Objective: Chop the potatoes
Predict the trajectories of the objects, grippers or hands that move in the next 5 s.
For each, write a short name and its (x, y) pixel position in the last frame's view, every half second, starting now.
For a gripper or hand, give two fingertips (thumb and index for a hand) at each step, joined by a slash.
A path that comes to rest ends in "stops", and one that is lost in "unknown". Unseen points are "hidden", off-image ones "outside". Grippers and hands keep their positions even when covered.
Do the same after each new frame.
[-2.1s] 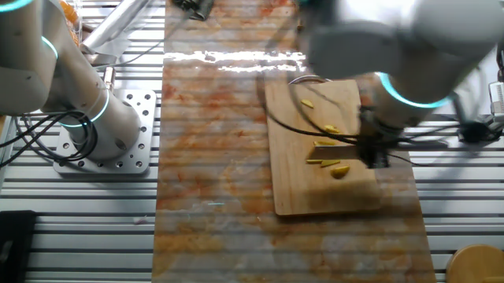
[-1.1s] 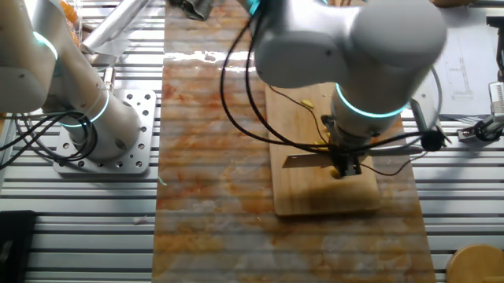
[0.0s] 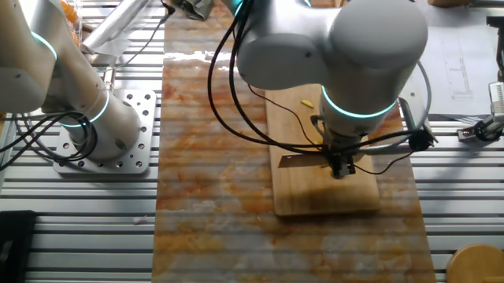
steel cleaver knife: (338, 156) (345, 158) (359, 170) (363, 167) (366, 162) (361, 161) (357, 161) (355, 162) stops
gripper: (333, 161)/(333, 162) (333, 162)/(333, 163) (354, 176)/(354, 177) (355, 171)/(355, 171) (354, 166)/(354, 166) (350, 165)/(350, 166) (347, 166)/(347, 166) stops

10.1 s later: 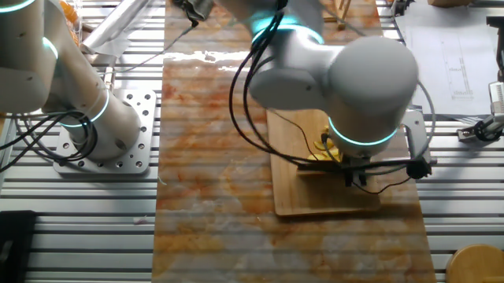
steel cleaver knife: (355, 167) (358, 152) (360, 139) (363, 133) (365, 127) (367, 122) (368, 120) (368, 117) (361, 103) (350, 75) (347, 67)
grey cloth: (198, 7) (198, 7) (198, 7) (198, 7) (198, 7) (212, 18) (278, 74) (314, 110) (283, 37) (221, 4) (207, 1)
human hand: outside outside outside outside outside outside outside (335, 94)/(329, 107) (286, 23)/(277, 35) outside outside
gripper: (350, 166)/(351, 167) (347, 147)/(347, 148) (346, 142)/(346, 142) (351, 131)/(351, 132) (355, 128)/(355, 128) (354, 128)/(354, 128) (353, 128)/(354, 128) (353, 127)/(353, 127) (349, 113)/(349, 113) (339, 79)/(339, 80) (337, 72)/(337, 73)

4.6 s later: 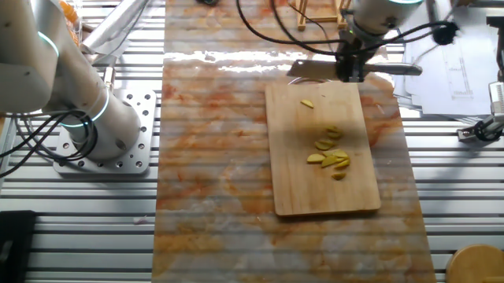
steel cleaver knife: (348, 69) (347, 66) (346, 64) (344, 35) (342, 6) (335, 0) (335, 0) hidden hidden hidden hidden
gripper: (337, 77)/(337, 77) (336, 72)/(336, 72) (337, 72)/(337, 72) (333, 46)/(333, 47) (326, 15)/(326, 15) (325, 10)/(325, 10) (326, 7)/(326, 7) outside outside outside outside

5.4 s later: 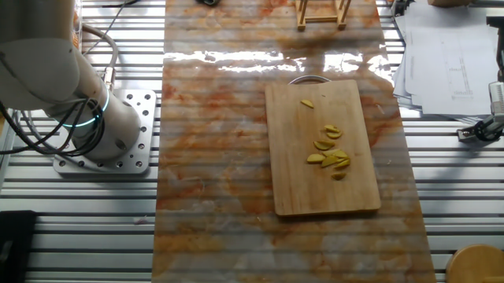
gripper: outside (332, 5)/(332, 5) (331, 9)/(331, 9) (330, 12)/(330, 12) (329, 14)/(329, 14) (328, 15)/(328, 15) (328, 11)/(329, 17) outside/(330, 4) outside outside (303, 3)/(303, 3)

